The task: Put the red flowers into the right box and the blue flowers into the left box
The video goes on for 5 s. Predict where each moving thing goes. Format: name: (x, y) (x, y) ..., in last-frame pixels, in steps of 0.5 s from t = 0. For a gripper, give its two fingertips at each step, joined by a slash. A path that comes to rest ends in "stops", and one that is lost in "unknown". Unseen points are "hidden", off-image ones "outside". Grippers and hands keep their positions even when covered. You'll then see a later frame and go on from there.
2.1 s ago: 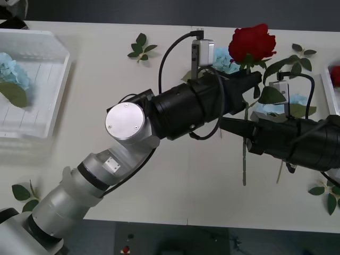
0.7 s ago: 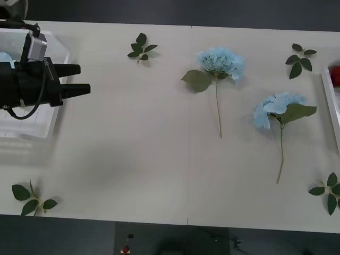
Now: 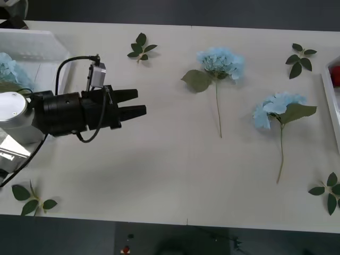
blue hydrangea: (283, 121) (283, 121) (283, 121) (283, 121) (283, 121) (281, 121) (270, 113) (257, 75) (238, 58) (218, 61) (199, 64)
robot's left gripper: (142, 106)/(135, 92) (161, 115)/(154, 101) (162, 115)/(154, 100) (163, 115)/(153, 98) (155, 106)/(148, 86) (139, 107)/(136, 87) (139, 106)/(136, 86) (150, 102)/(148, 73) (161, 116)/(157, 82) (183, 117)/(172, 87) (192, 152)/(180, 123)
robot's right gripper: outside outside (311, 99)/(335, 108) (281, 132)/(305, 139) (264, 130)/(289, 135) (264, 130)/(278, 132) (263, 126)/(263, 126) (251, 87)/(251, 87) (232, 76)/(232, 76) (203, 78)/(203, 78) (188, 83)/(188, 83)

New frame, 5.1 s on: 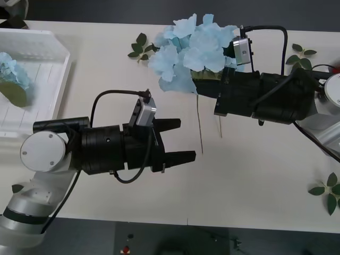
blue hydrangea: (195, 65) (195, 64) (195, 64) (164, 58) (89, 44) hidden hidden (1, 45) (31, 72) stops
blue hydrangea: (216, 78) (216, 78) (216, 78) (216, 78) (216, 78) (216, 78) (216, 78) (216, 78) (216, 78) (214, 78) (206, 76)
robot's left gripper: (194, 153)/(181, 124) (214, 145)/(197, 122) (223, 132)/(217, 124) (221, 126)/(221, 126) (162, 105)/(161, 105) (61, 67)/(61, 67) outside outside (40, 80)/(13, 78) (122, 77)/(102, 70) (152, 115)/(142, 94)
robot's right gripper: (188, 83)/(189, 83) (188, 83)/(189, 83) (188, 83)/(189, 83) (187, 84)/(190, 79) (188, 87)/(199, 75) (184, 76)/(201, 76) (213, 75)/(234, 80) (203, 83)/(225, 89) (197, 86)/(220, 92) (207, 88)/(212, 89) (205, 88)/(205, 88)

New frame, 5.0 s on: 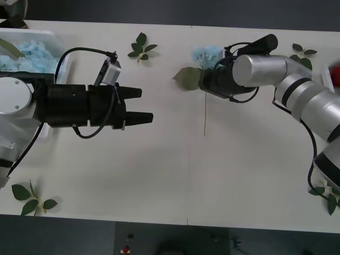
blue hydrangea: (206, 76) (209, 39) (199, 45) (193, 45) (193, 44) (195, 43) (197, 43) (177, 40) (98, 24) (23, 21) hidden
robot's left gripper: (152, 115)/(142, 94) (139, 114)/(133, 95) (162, 111)/(153, 94) (187, 112)/(174, 96) (197, 115)/(187, 102) (205, 117)/(195, 104) (210, 103)/(210, 102) (204, 99)/(204, 99) (138, 76)/(138, 76) (55, 47)/(55, 47) outside
robot's right gripper: (205, 88)/(205, 88) (209, 56)/(209, 56) (197, 72)/(197, 72) (191, 70)/(191, 70) (189, 70)/(189, 70) (189, 70)/(189, 70) (189, 71)/(189, 71) (187, 73)/(191, 68) (185, 76)/(193, 64) (224, 61)/(234, 58) (277, 64)/(287, 71)

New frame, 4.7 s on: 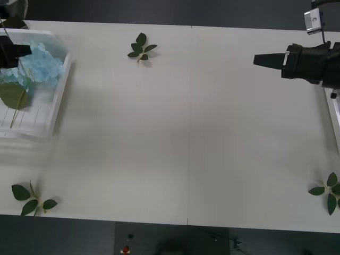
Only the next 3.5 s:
blue hydrangea: (3, 24) hidden hidden hidden (7, 77) stops
robot's left gripper: (30, 48)/(30, 48) outside outside (36, 79)/(16, 78) (102, 101)/(92, 94) (123, 113)/(121, 89) (98, 107)/(99, 89) (105, 119)/(104, 97)
robot's right gripper: (253, 58)/(264, 60) (277, 70)/(284, 76) (311, 110)/(303, 88) (321, 123)/(303, 99) stops

